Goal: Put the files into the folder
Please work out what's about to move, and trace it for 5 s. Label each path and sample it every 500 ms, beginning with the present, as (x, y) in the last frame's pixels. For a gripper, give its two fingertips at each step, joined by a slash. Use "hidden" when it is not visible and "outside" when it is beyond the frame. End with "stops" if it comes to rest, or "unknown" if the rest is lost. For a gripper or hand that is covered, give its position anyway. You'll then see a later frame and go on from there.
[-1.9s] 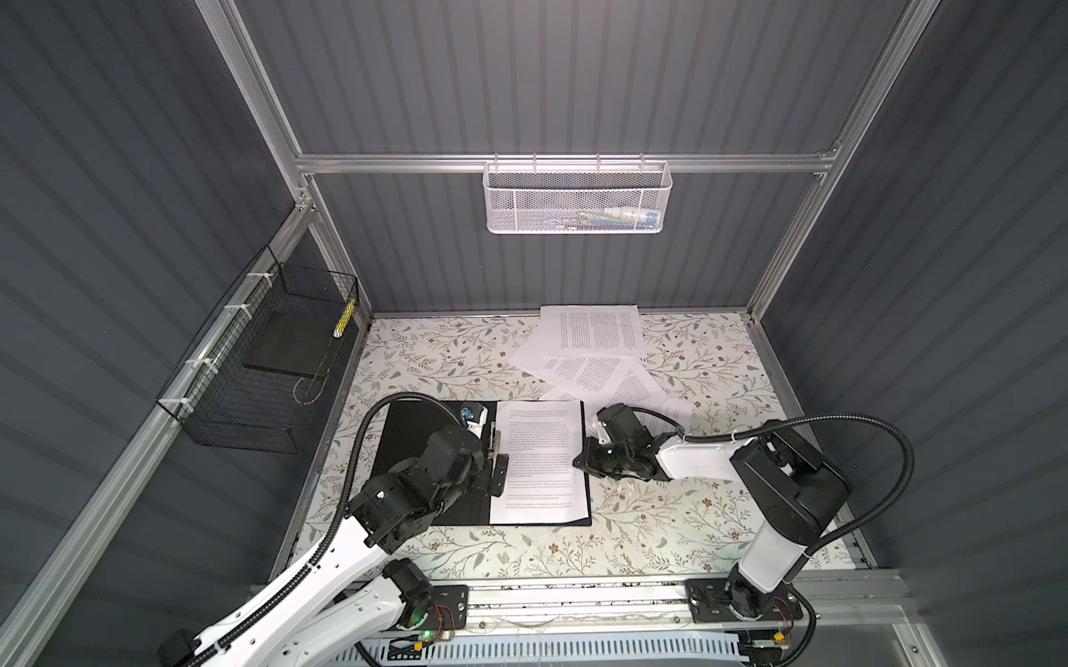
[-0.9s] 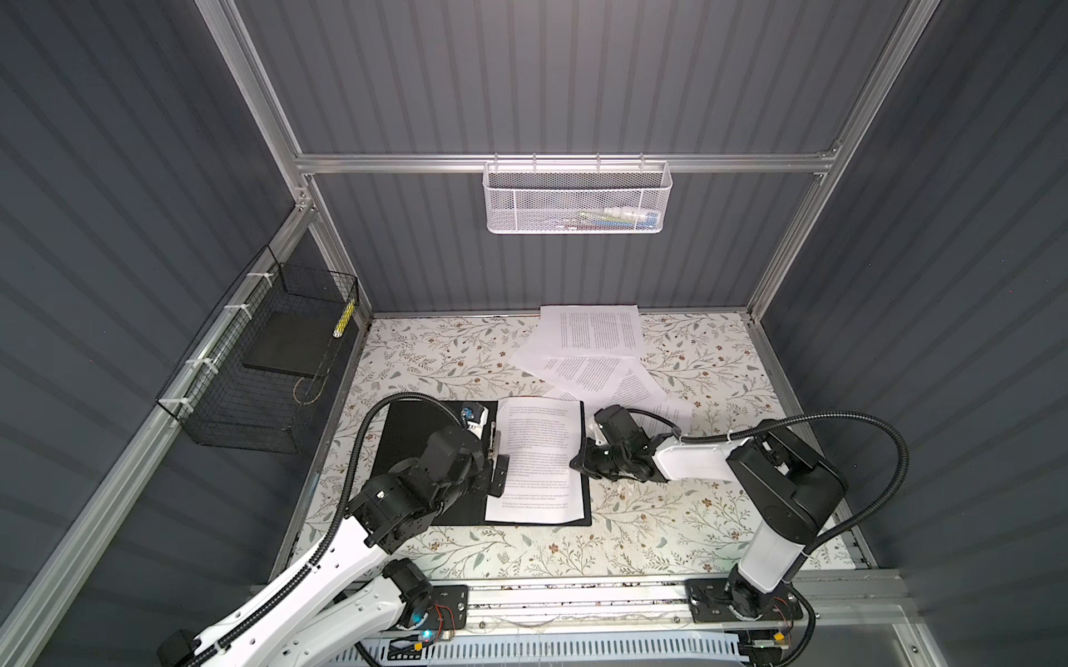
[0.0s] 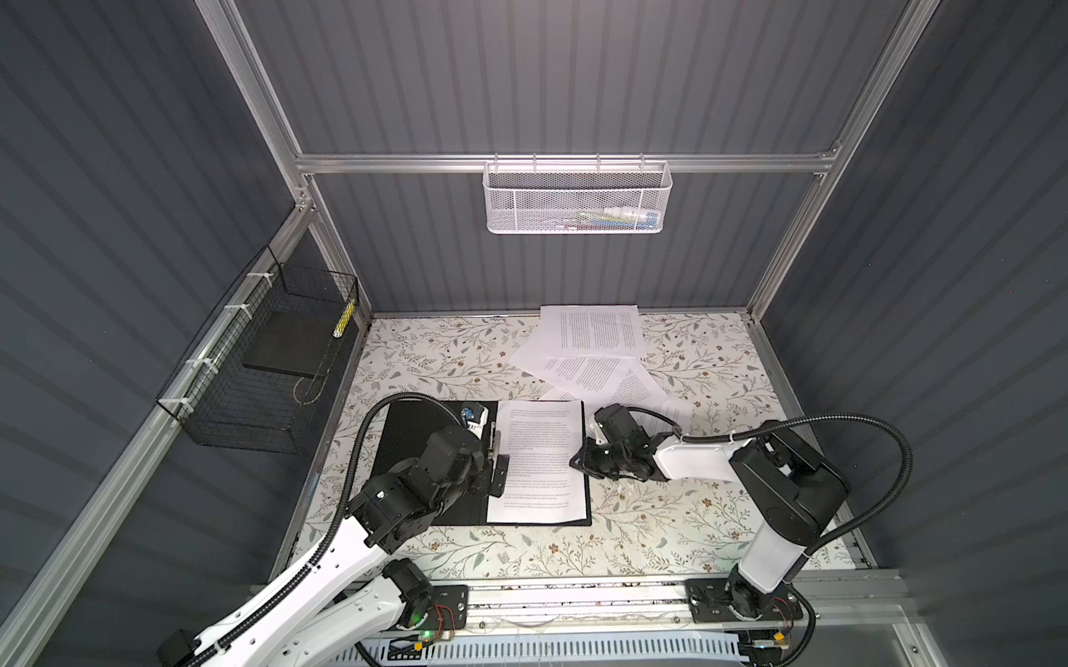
printed paper sheet: (634, 415) (634, 415) (635, 419) (640, 428) (644, 444) (648, 458) (651, 465) (652, 463) (651, 459) stops
robot's left gripper: (462, 445)/(508, 459) (462, 445)/(508, 459) (462, 445)/(508, 459) (462, 445)/(508, 459) (463, 446)/(509, 460) (490, 449)/(532, 465) (595, 450)/(629, 459) (624, 446)/(658, 453) stops
robot's right gripper: (569, 463)/(574, 465) (566, 460)/(576, 464) (566, 446)/(599, 458) (639, 420)/(670, 442) (640, 426)/(670, 450) (643, 470)/(677, 497) (698, 438)/(729, 467) (688, 439)/(718, 467) (677, 432)/(703, 459) (670, 403)/(691, 428) (653, 409)/(676, 431)

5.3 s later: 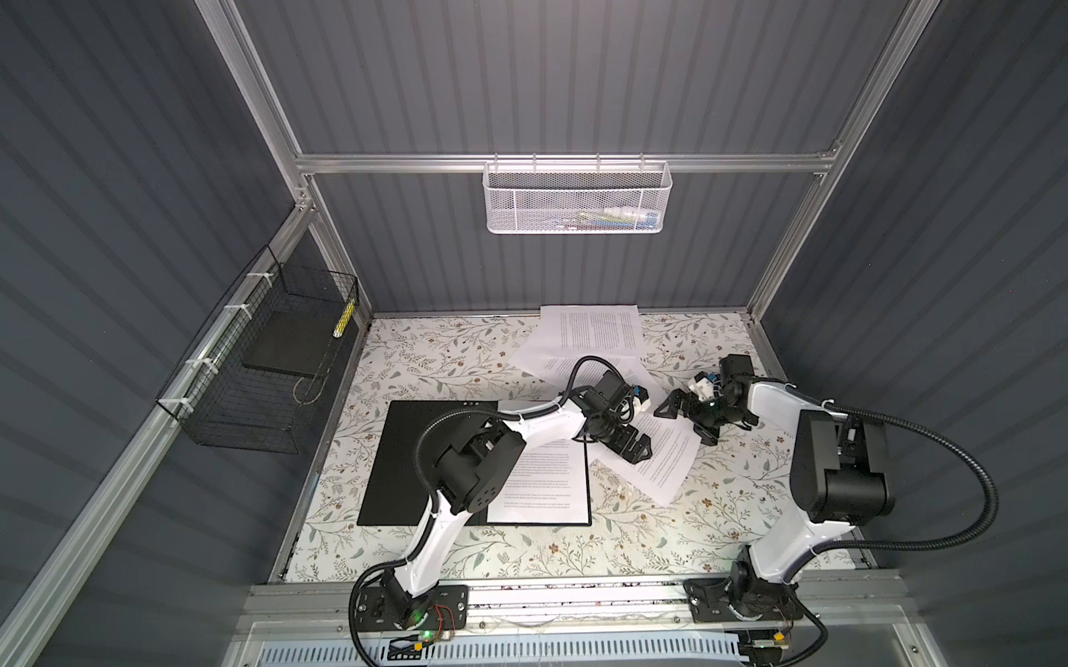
printed paper sheet: (646, 452) (642, 448) (641, 448) (640, 447) (641, 446) (651, 438) (673, 430) (672, 398) (606, 342) (570, 368) (560, 424)
robot's left gripper: (618, 437)/(647, 455) (614, 434)/(643, 455) (614, 434)/(643, 455) (614, 434)/(643, 455) (611, 437)/(642, 455) (606, 404)/(640, 422) (500, 425)/(541, 443) (476, 423)/(521, 442) (469, 429)/(515, 449) stops
robot's right gripper: (654, 414)/(681, 435) (650, 412)/(678, 431) (665, 419)/(689, 440) (677, 429)/(692, 440) (686, 433)/(688, 434) (695, 426)/(695, 427) (717, 409)/(718, 410) (679, 354)/(680, 354) (597, 294)/(598, 294) (626, 361)/(627, 362) (599, 428)/(600, 429)

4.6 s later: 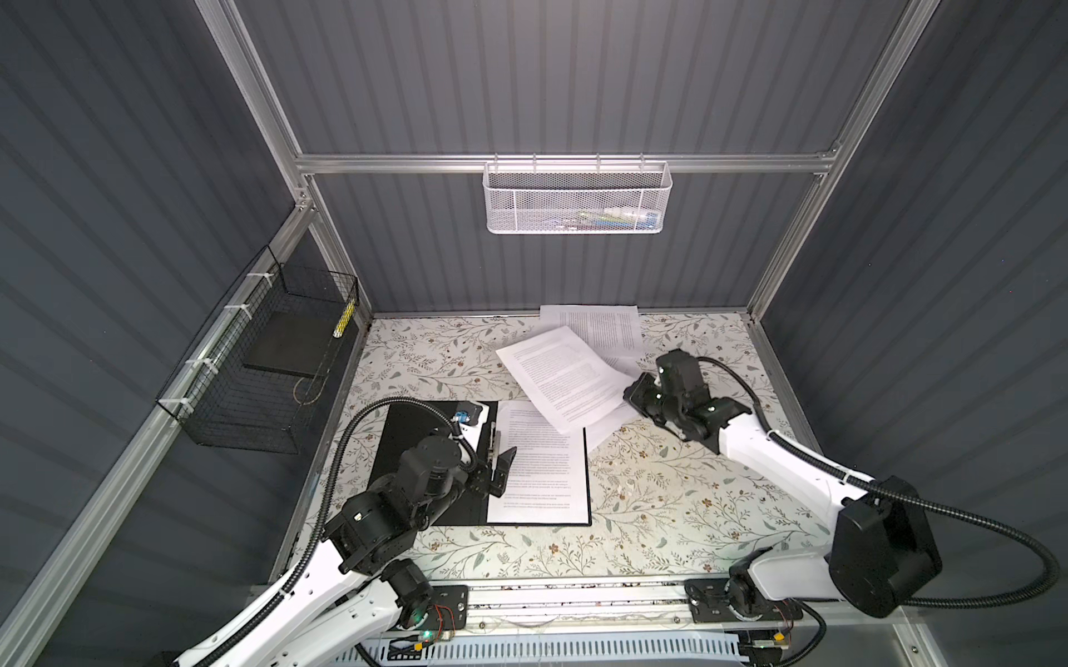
printed paper sheet: (564, 377) (559, 435) (544, 449) (539, 455) stops
robot's right gripper: (625, 389)/(626, 390) (595, 434)/(596, 434) (584, 461)/(585, 461) (573, 471)/(574, 472) (560, 479)/(561, 480) (550, 489)/(551, 490) stops

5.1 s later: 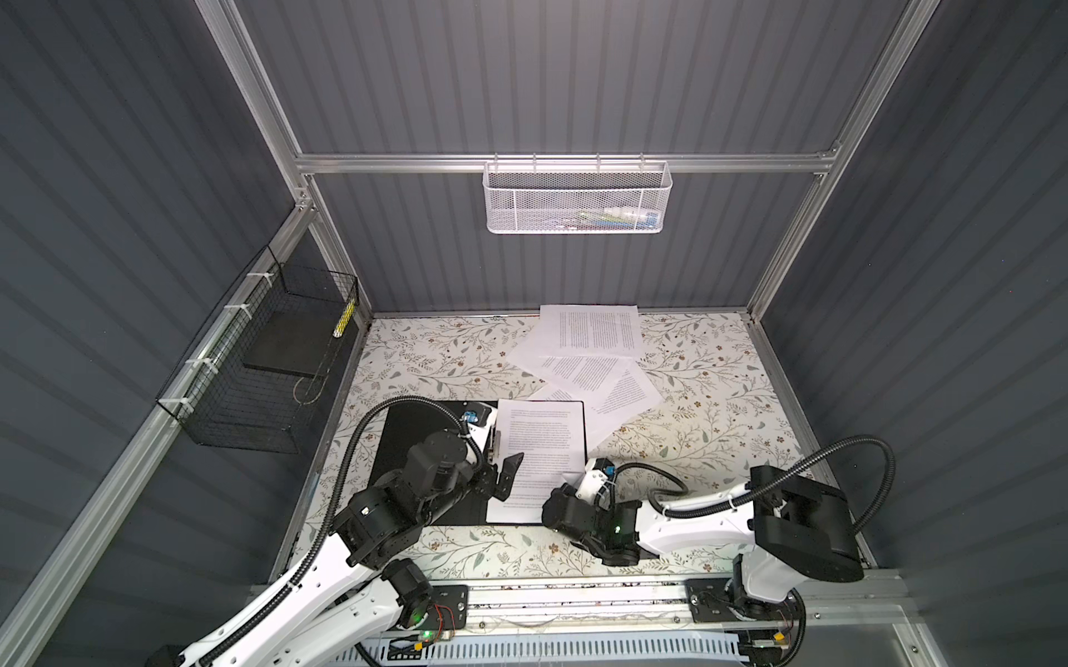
robot's right gripper: (552, 490)/(553, 491) (551, 491)/(559, 498) (558, 498)/(561, 500) (567, 505)/(568, 506) (567, 507)/(568, 508) (565, 509)/(566, 510) (562, 510)/(563, 511) (562, 513)/(563, 513) (559, 512)/(565, 516) (557, 514)/(570, 523) (566, 516)/(586, 531)

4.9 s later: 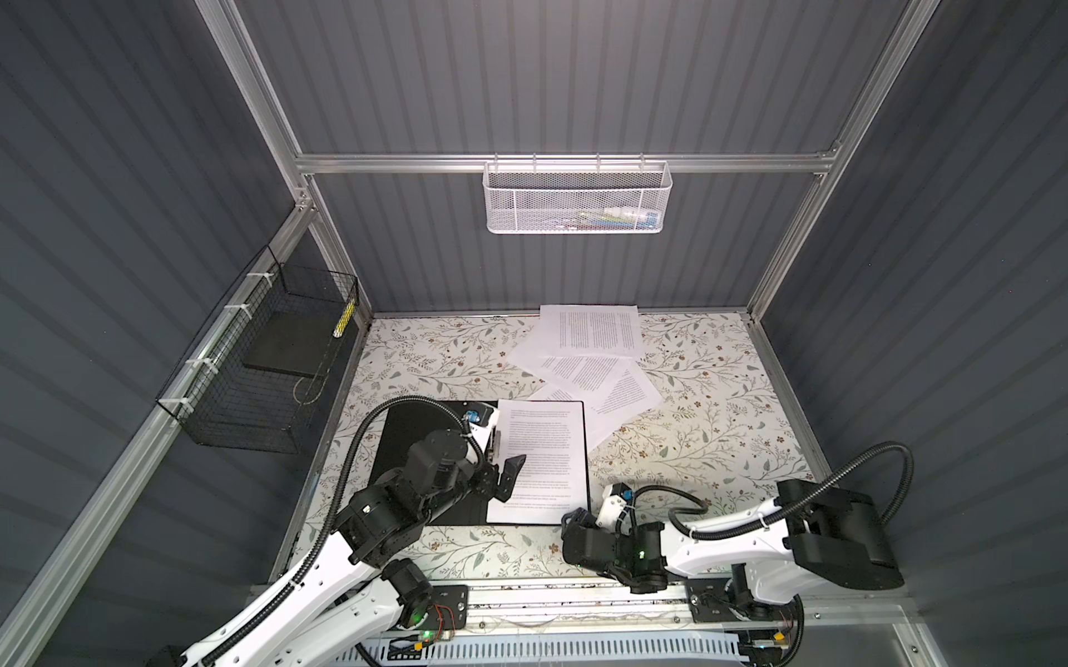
printed paper sheet: (601, 402) (601, 402) (601, 402) (601, 402) (602, 402) (626, 415) (654, 439) stops
printed paper sheet: (576, 364) (576, 364) (576, 364) (576, 364) (576, 364) (595, 379) (613, 399) stops
printed paper sheet: (591, 330) (591, 330) (591, 330) (591, 330) (591, 330) (615, 343) (641, 363) stops
robot's left gripper: (481, 436)/(524, 458) (480, 435)/(523, 457) (483, 437)/(525, 458) (482, 436)/(524, 457) (481, 436)/(524, 456) (483, 435)/(525, 456) (551, 450)/(585, 467) (626, 465)/(658, 477) (646, 464)/(678, 474) (636, 470)/(667, 483) (628, 464)/(660, 482)
robot's right gripper: (563, 517)/(582, 531) (583, 474)/(616, 496) (623, 384)/(657, 403) (603, 379)/(635, 395) (617, 383)/(648, 402) (642, 407)/(671, 431) (683, 445)/(709, 479) (708, 437)/(729, 471) (701, 423)/(723, 455) (683, 414)/(708, 442) (673, 409)/(695, 431)

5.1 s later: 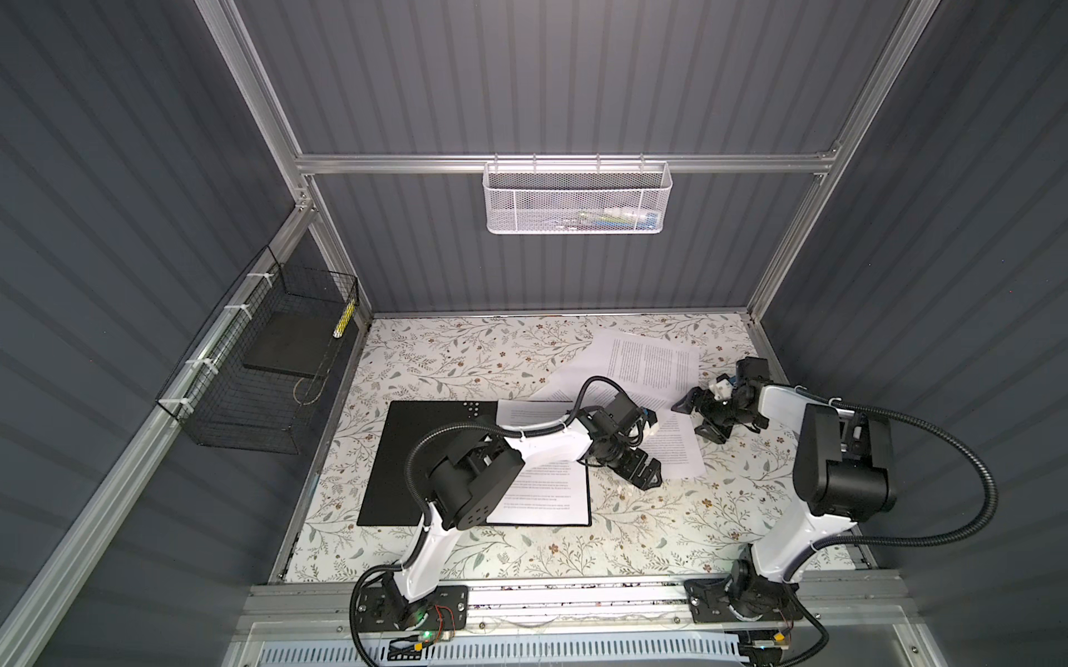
robot's right gripper: (672, 409)/(693, 430) (658, 416)/(679, 431) (659, 404)/(687, 421) (675, 423)/(706, 447) (668, 423)/(692, 452) (691, 433)/(714, 467) (683, 434)/(708, 467) (681, 437)/(705, 472) (675, 432)/(699, 467) (660, 420)/(684, 446) (659, 406)/(676, 426)

